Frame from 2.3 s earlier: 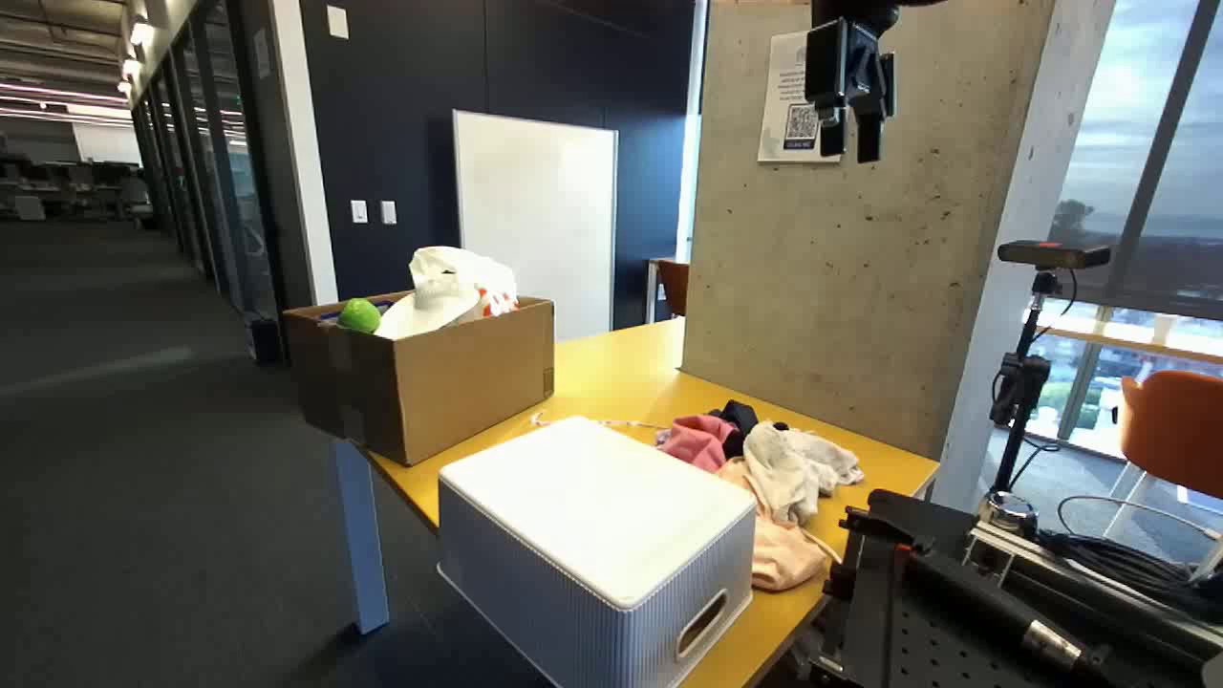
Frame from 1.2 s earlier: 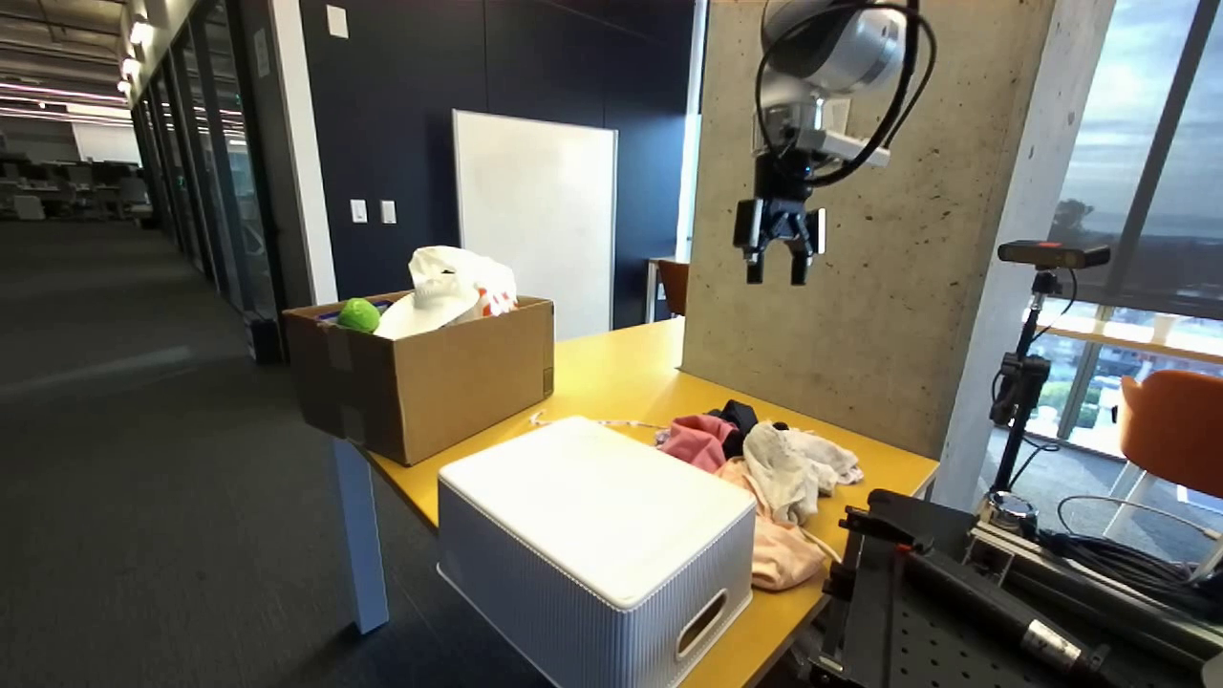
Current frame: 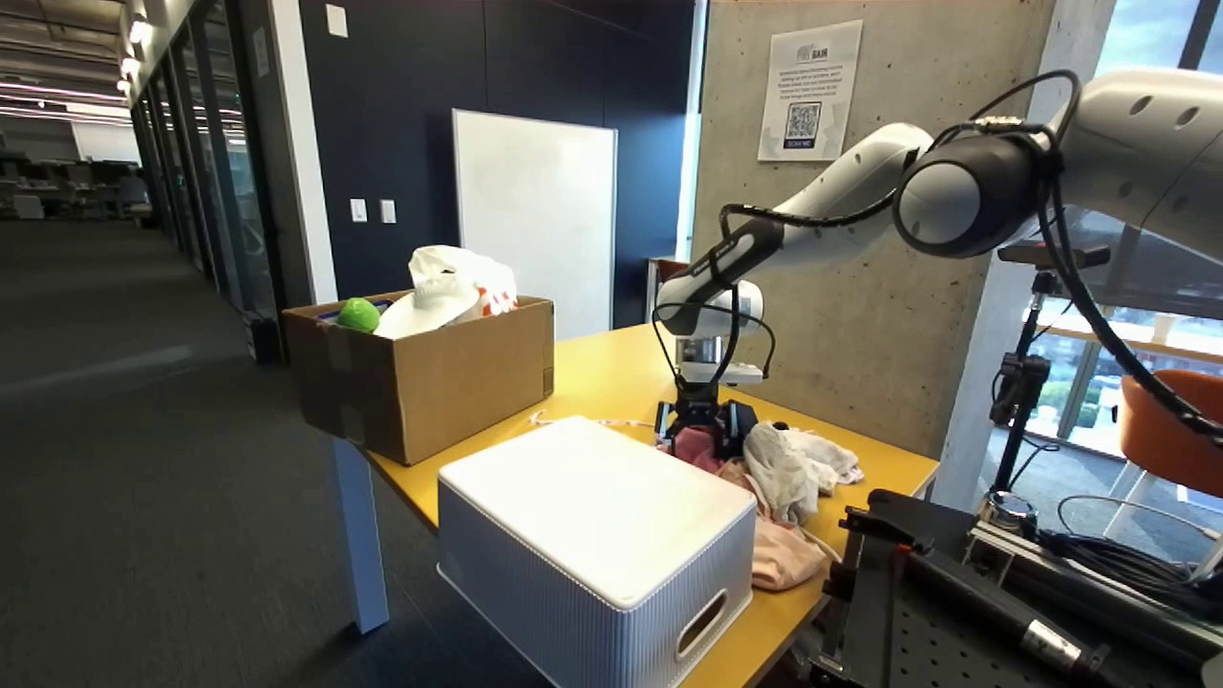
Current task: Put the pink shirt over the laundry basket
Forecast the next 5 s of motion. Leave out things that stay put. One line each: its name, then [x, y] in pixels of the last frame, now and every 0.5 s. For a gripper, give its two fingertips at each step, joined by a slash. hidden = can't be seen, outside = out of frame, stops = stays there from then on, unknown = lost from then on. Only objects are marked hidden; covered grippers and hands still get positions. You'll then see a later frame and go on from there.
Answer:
pink shirt: [696, 445] [696, 445] [695, 445] [691, 443] [678, 429] [643, 396] [589, 351] [550, 370] [546, 417] [602, 432] [628, 458]
gripper: [718, 459]/[674, 461] [708, 460]/[663, 461] [723, 471]/[677, 473] [710, 463]/[690, 463] [688, 430]/[684, 429] [660, 346]/[656, 345] [598, 291]/[593, 290] [535, 303]/[529, 303] [537, 360]/[530, 362] [601, 381]/[596, 383] [635, 419]/[622, 423]

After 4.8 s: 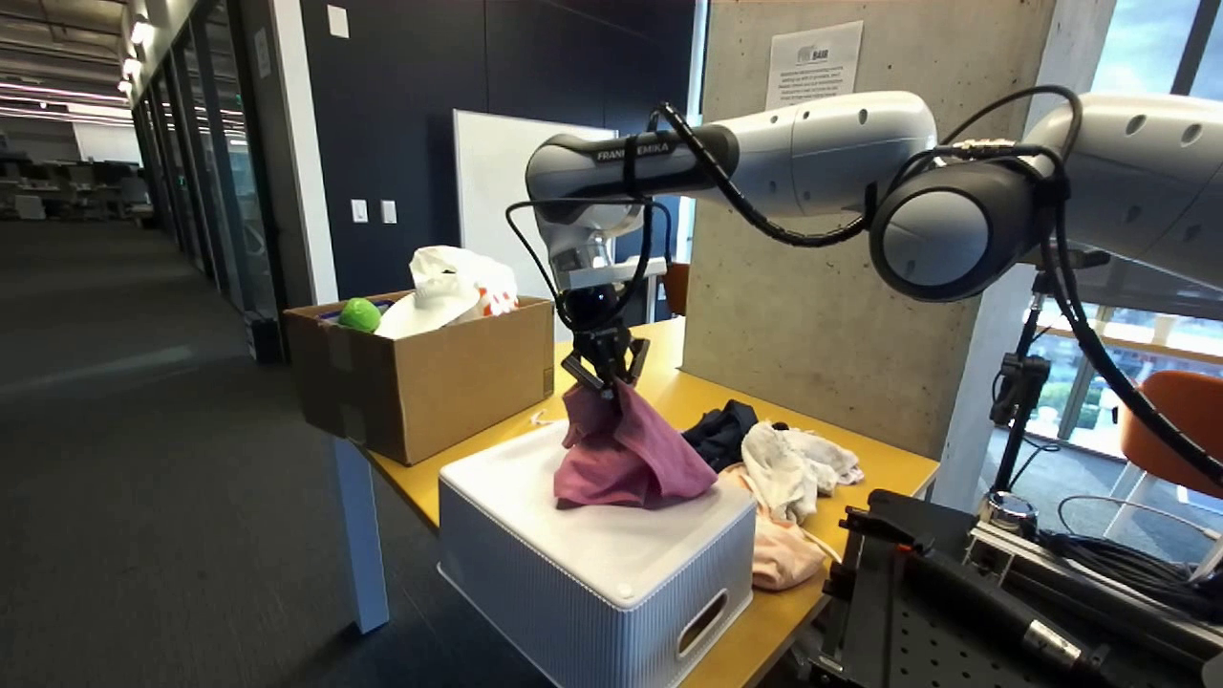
pink shirt: [627, 455] [629, 462] [629, 462] [629, 462] [629, 462] [629, 463] [629, 466] [627, 466] [622, 452] [616, 434] [654, 411]
gripper: [628, 413]/[622, 415] [646, 398]/[614, 406] [679, 347]/[625, 351] [692, 343]/[639, 343] [687, 365]/[633, 369] [672, 401]/[616, 408] [657, 431]/[602, 440] [627, 444]/[605, 446] [600, 423]/[597, 423] [609, 375]/[607, 375] [678, 335]/[676, 335]

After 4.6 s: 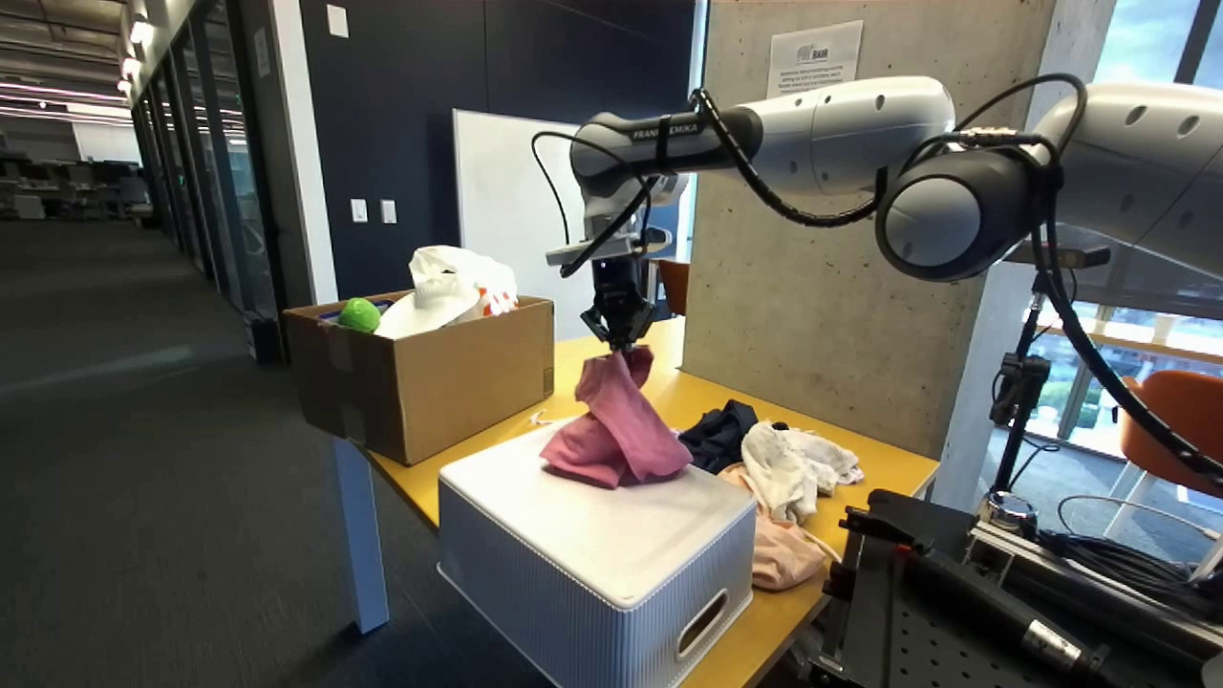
pink shirt: [615, 430] [664, 406] [712, 382] [747, 401] [772, 447] [734, 452] [696, 457] [667, 461] [655, 463] [644, 465] [638, 466]
gripper: [624, 369]/[622, 369] [685, 322]/[683, 322] [742, 275]/[740, 277] [756, 312]/[754, 314] [776, 362]/[774, 365] [734, 354]/[731, 356] [677, 401]/[675, 402] [616, 406]/[613, 407] [603, 386]/[574, 393] [605, 368]/[564, 378] [613, 361]/[557, 375]

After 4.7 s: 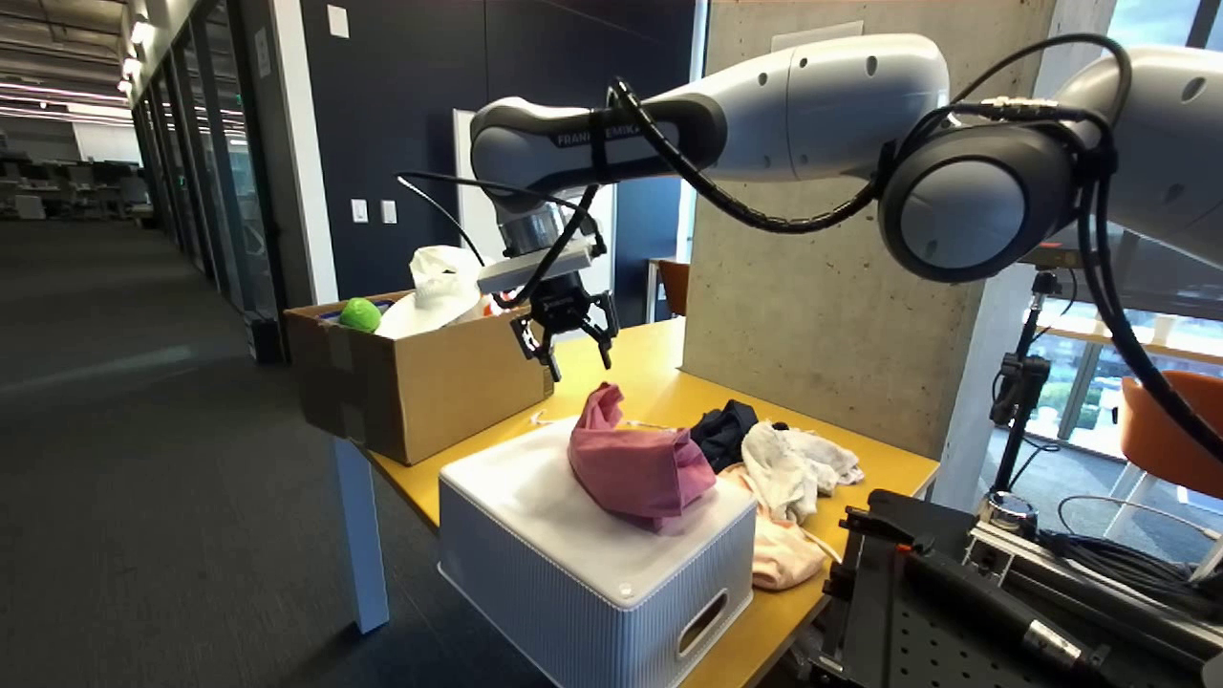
gripper: [607, 367]/[562, 379] [605, 361]/[551, 374] [562, 384]/[507, 392] [548, 418]/[490, 428] [550, 416]/[492, 426] [546, 387]/[480, 399] [583, 355]/[512, 372] [624, 382]/[558, 408] [750, 403]/[695, 434] [821, 363]/[770, 385] [781, 360]/[732, 380]

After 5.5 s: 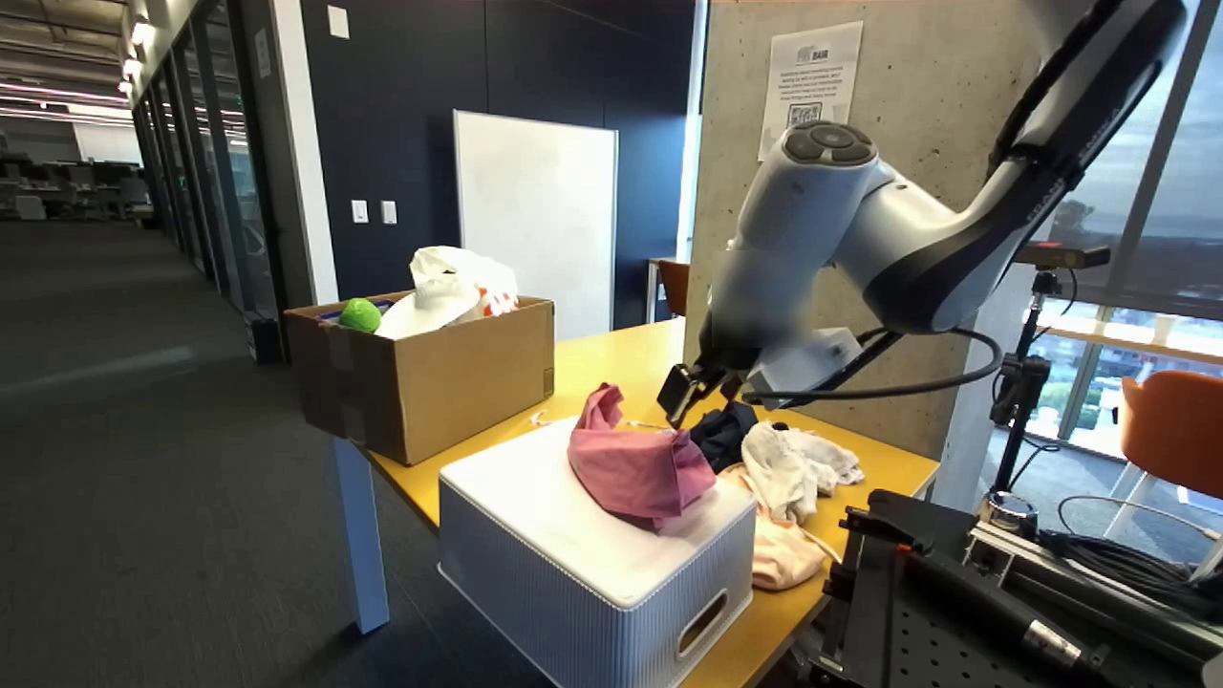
pink shirt: [638, 466] [638, 466] [638, 466] [638, 466] [635, 466] [631, 466] [629, 464] [650, 449] [669, 424] [686, 393] [690, 393]
gripper: [721, 396]/[672, 421] [679, 413]/[628, 445] [696, 424]/[640, 459] [720, 430]/[664, 462] [695, 434]/[640, 465] [668, 449]/[617, 478] [648, 468]/[628, 479] [659, 460]/[656, 462] [672, 364]/[669, 365] [683, 300]/[679, 300] [684, 297]/[680, 297]

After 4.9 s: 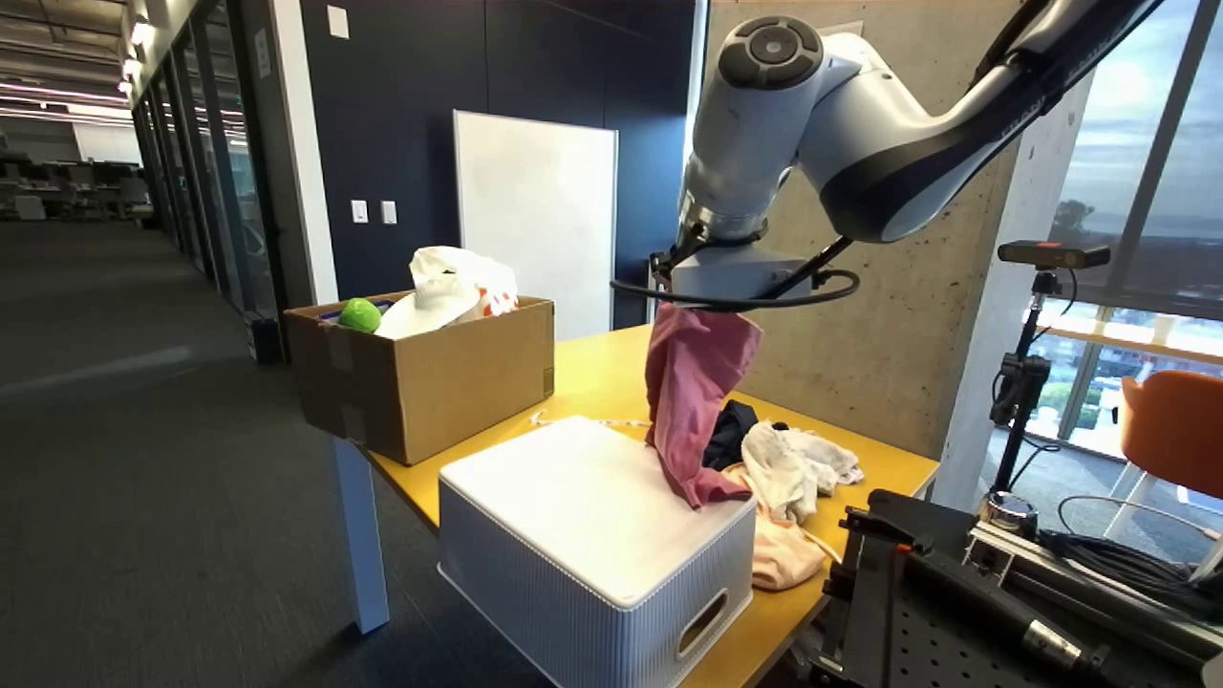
pink shirt: [696, 392] [651, 403] [611, 429] [572, 459] stops
gripper: [690, 295]/[686, 295] [612, 306]/[608, 306] [542, 320]/[538, 320] [511, 377]/[482, 379] [567, 382]/[495, 383] [613, 422]/[538, 412] [617, 444]/[544, 420] [618, 442]/[547, 416] [665, 486]/[592, 460] [665, 451]/[606, 420] [638, 474]/[587, 443]

